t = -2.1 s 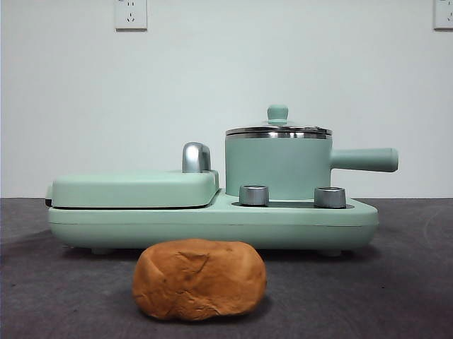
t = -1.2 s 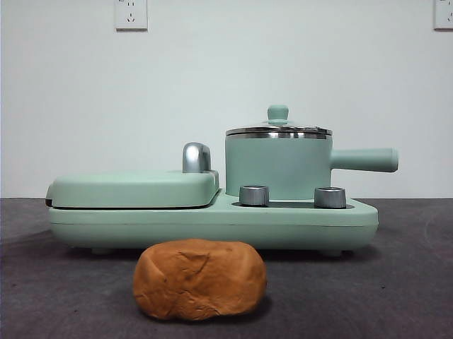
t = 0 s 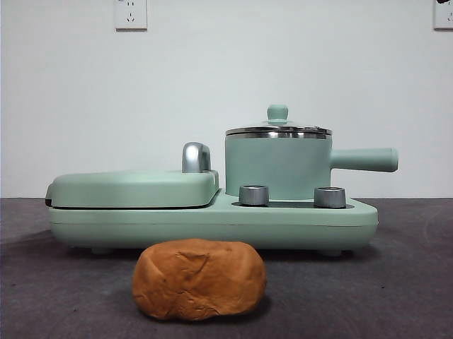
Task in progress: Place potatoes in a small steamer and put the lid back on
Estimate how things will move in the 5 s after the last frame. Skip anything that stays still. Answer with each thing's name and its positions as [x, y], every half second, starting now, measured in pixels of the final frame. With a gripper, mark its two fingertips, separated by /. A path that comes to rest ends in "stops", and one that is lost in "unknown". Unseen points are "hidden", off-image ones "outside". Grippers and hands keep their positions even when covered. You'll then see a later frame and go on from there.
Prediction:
glass lid with green knob: [278, 124] [278, 124] [278, 124] [278, 124] [278, 124] [278, 124] [277, 123] [275, 120] [260, 69] [220, 24] [178, 13]
left gripper: outside outside [173, 45]/[195, 27] [240, 77]/[269, 68] [269, 97]/[299, 91] [267, 114]/[298, 111] [272, 118]/[293, 116] [275, 114]/[290, 112] [261, 58]/[276, 56] [223, 10]/[236, 9] [191, 0]/[203, 0]
right gripper: outside [442, 5]/[452, 14] [442, 5]/[452, 14] [442, 6]/[452, 15] [442, 6]/[452, 15] [442, 6]/[452, 15] [442, 7]/[452, 16] [443, 8]/[452, 17] [442, 9]/[452, 20] [402, 10]/[413, 29] [325, 44]/[338, 67]

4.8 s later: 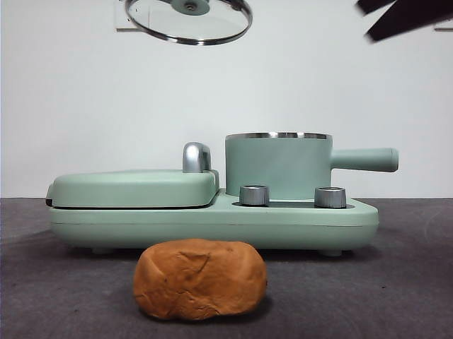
glass lid with green knob: [189, 13] [159, 13] [147, 13] [146, 13] [146, 11] [147, 11] [147, 11] [147, 11] [147, 11] [147, 11] [152, 10]
brown potato: [199, 279] [199, 279] [199, 279] [199, 281] [303, 162] [330, 72] [306, 59] hidden hidden hidden hidden
right gripper: [359, 9]/[369, 38] [268, 103]/[284, 116] [209, 203]/[215, 210] [204, 261]/[188, 276] [316, 149]/[284, 156] [347, 60]/[312, 63] [317, 66]/[288, 67] [290, 138]/[270, 140] [290, 135]/[262, 135] [338, 29]/[311, 24] [409, 53]/[379, 46]

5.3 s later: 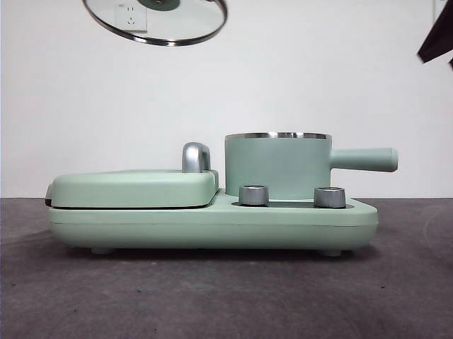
glass lid with green knob: [156, 10] [213, 48] [252, 83] [267, 108] [271, 117] [272, 117] [279, 122] stops
left gripper: outside [215, 30]/[229, 26] [253, 72]/[267, 68] [267, 100]/[280, 96] [271, 111]/[285, 107] [272, 110]/[286, 107] [278, 116]/[293, 113] stops
right gripper: [452, 67]/[421, 59] [452, 51]/[433, 42] [452, 53]/[434, 43] [452, 57]/[437, 48] [452, 59]/[438, 49] [452, 62]/[440, 52] [452, 65]/[444, 56] [452, 66]/[444, 57] [452, 68]/[446, 58] stops

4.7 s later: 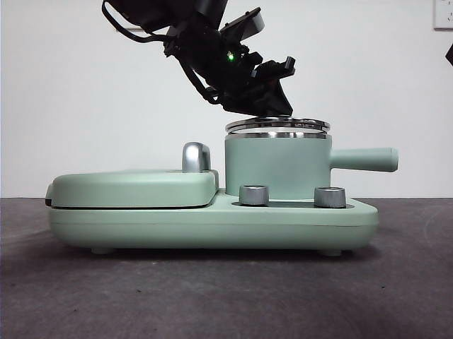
glass lid with green knob: [277, 120] [279, 120] [293, 119] [287, 121] [279, 124] stops
left gripper: [277, 114]/[292, 112] [279, 114]/[293, 112] [293, 113]/[307, 110] [287, 115]/[301, 113] [278, 119]/[293, 117] [277, 118]/[292, 117] [270, 119]/[296, 118] [242, 85]/[273, 76] [189, 50]/[220, 27] [126, 59]/[160, 31] [79, 87]/[110, 64]
right gripper: [452, 70]/[448, 61] [452, 70]/[449, 61] [452, 71]/[451, 61] outside outside outside outside outside [440, 73]/[426, 61] [394, 85]/[359, 71] [370, 80]/[343, 68]

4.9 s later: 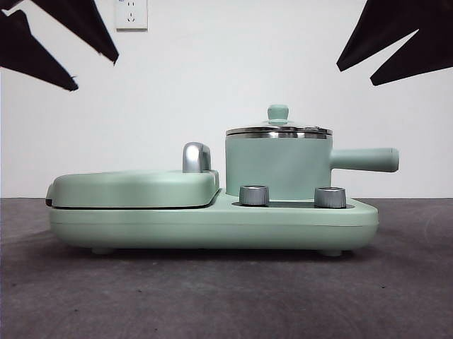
left gripper: [76, 88]/[116, 60] [85, 84]/[96, 74] [56, 75]/[60, 71] outside outside outside outside outside outside outside outside
right gripper: [374, 83]/[340, 69] [360, 73]/[350, 67] [357, 71]/[353, 66] [357, 71]/[353, 66] [357, 71]/[353, 66] outside outside outside outside outside outside

